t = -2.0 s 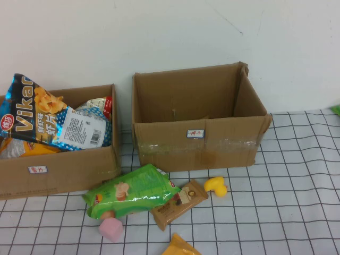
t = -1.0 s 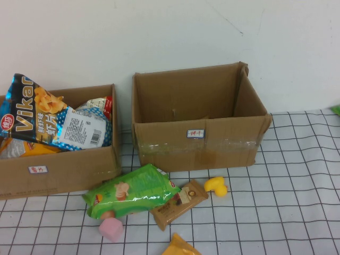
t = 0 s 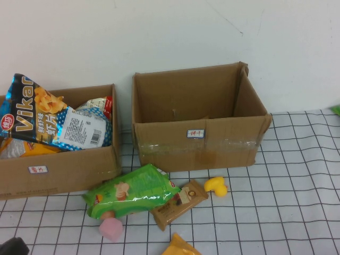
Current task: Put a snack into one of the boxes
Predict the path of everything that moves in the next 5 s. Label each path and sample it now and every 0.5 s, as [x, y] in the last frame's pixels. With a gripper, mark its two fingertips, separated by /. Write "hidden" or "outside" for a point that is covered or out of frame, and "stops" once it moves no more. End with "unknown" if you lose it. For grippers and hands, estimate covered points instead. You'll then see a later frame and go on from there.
green snack bag: [132, 192] [132, 192] [132, 192] [132, 192] [132, 192] [132, 193] [130, 187] [112, 160] [66, 115] [20, 70] [1, 65]
robot's left gripper: [19, 244]/[19, 244] [61, 220]/[65, 225] [118, 195]/[136, 228] [154, 197]/[172, 223] [145, 175]/[162, 198] [143, 172]/[158, 195] [141, 176]/[150, 187] [143, 137]/[158, 148] [51, 59]/[70, 63] outside/[10, 48] [12, 94]/[27, 92]

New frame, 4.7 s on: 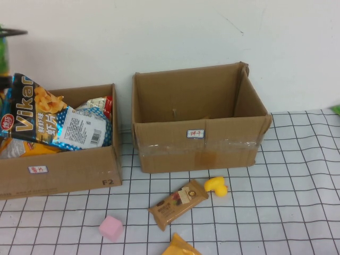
green snack bag: [1, 52] [2, 74] [2, 97] [2, 104] stops
robot's left gripper: outside/[12, 64] [19, 104]/[34, 102] outside/[9, 78] outside [21, 169]/[21, 169] outside [3, 245]/[3, 245] stops
robot's right gripper: outside outside outside outside outside outside outside outside outside/[233, 254] outside/[177, 254] outside/[179, 244]

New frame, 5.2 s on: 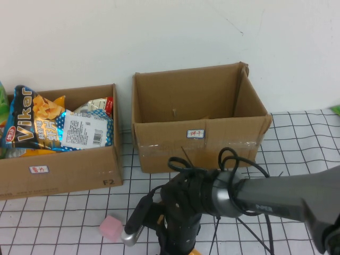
orange snack packet: [180, 250] [180, 252] [168, 156] [184, 117] [195, 119] [195, 119] hidden hidden hidden [195, 119] [195, 119]
robot's right gripper: outside/[179, 245] outside/[183, 253] [148, 176]/[157, 157] [180, 76]/[198, 67] [193, 91]/[204, 78] [161, 129]/[159, 123] [152, 196]/[148, 183] [190, 224]/[176, 204] [176, 222]/[164, 200] [174, 221]/[165, 199] [172, 218]/[164, 199]

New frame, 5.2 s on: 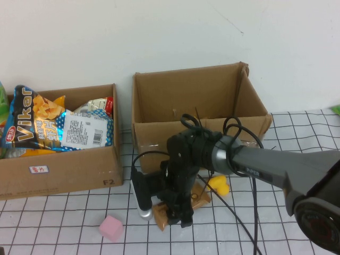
brown snack bar: [181, 206] [162, 199] [139, 133] [158, 78] [161, 66] [163, 70] hidden hidden hidden hidden hidden
robot's right gripper: [172, 219]/[165, 199] [152, 211]/[147, 191] [128, 141]/[128, 118] [146, 70]/[157, 51] [146, 72]/[156, 52] [147, 79]/[158, 60] [147, 80]/[158, 60] [159, 42]/[161, 40] outside outside outside

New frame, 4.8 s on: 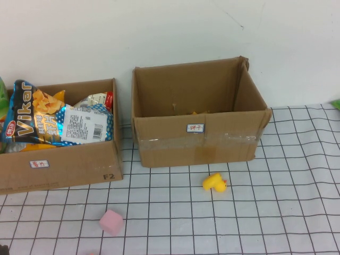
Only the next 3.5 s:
robot's left gripper: [11, 253]/[11, 253] [11, 253]/[11, 253] [11, 253]/[11, 253] [11, 253]/[11, 253] [11, 253]/[11, 253] [11, 254]/[11, 254] [11, 254]/[11, 254] outside

